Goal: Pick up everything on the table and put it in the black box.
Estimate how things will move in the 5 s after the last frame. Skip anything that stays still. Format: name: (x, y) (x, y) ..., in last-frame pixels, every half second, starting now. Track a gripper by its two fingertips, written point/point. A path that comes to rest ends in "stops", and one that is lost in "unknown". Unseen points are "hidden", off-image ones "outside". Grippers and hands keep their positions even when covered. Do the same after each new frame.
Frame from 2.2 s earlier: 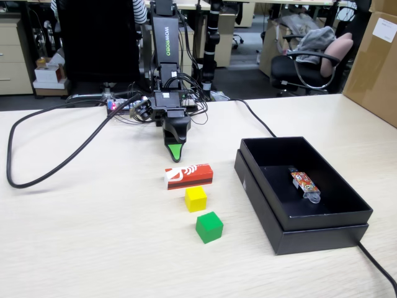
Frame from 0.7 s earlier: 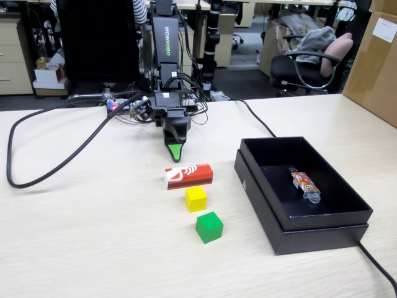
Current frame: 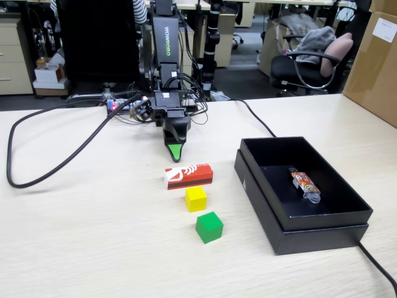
red and white carton: (189, 177) (189, 177) (189, 177) (189, 177) (189, 177) (189, 177) (187, 173) (185, 168) (213, 132) (245, 148) (277, 164)
black robot gripper: (177, 161)/(182, 142) (178, 162)/(183, 143) (183, 152)/(191, 139) (187, 142)/(196, 140) (186, 153)/(194, 158) (186, 164)/(192, 176) (185, 168)/(189, 180) (185, 170)/(187, 180) (210, 131)/(216, 138) (240, 146)/(250, 156) (269, 160)/(283, 173)

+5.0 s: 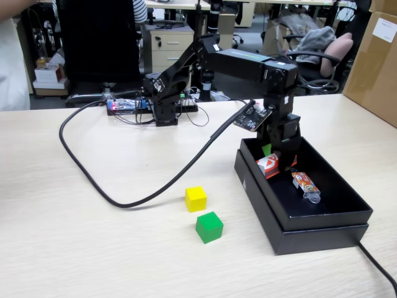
red and white carton: (277, 164) (274, 172) stops
yellow cube: (196, 199) (196, 199) (196, 199) (196, 199) (196, 199) (199, 194) (211, 172) (223, 149) (255, 152) (278, 158) (279, 160)
black robot gripper: (269, 160)/(283, 173) (252, 152)/(270, 159) (235, 137)/(254, 138) (196, 168)/(209, 182) (194, 184)/(209, 199) (188, 190)/(201, 205) (202, 169)/(214, 182) (216, 148)/(227, 159) (247, 151)/(259, 161) (266, 153)/(280, 162) (259, 146)/(277, 151)

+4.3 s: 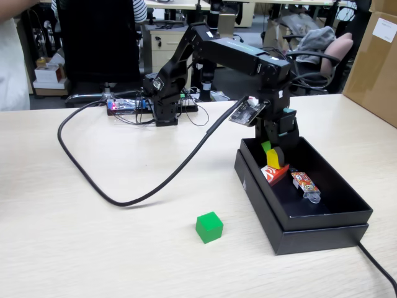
green cube: (210, 227) (210, 227) (210, 227) (210, 227) (210, 227) (210, 227) (207, 222) (213, 179) (261, 124) (265, 146) (264, 157)
black robot gripper: (269, 156)/(281, 166) (262, 149)/(278, 155) (255, 142)/(275, 144) (200, 191)/(210, 204) (206, 214)/(219, 228) (205, 223)/(218, 240) (204, 224)/(213, 235) (210, 181)/(219, 192) (257, 125)/(273, 132) (260, 145)/(276, 155) (259, 156)/(274, 168)

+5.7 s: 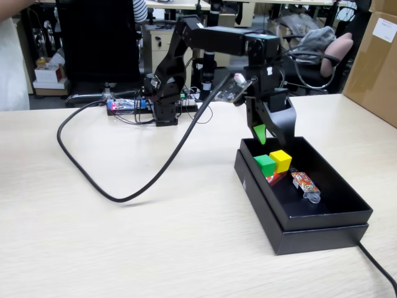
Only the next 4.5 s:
black robot gripper: (263, 145)/(287, 145) (231, 149)/(251, 147) (204, 159)/(220, 154) (183, 167)/(194, 158) (182, 164)/(191, 148) (182, 163)/(192, 144) stops

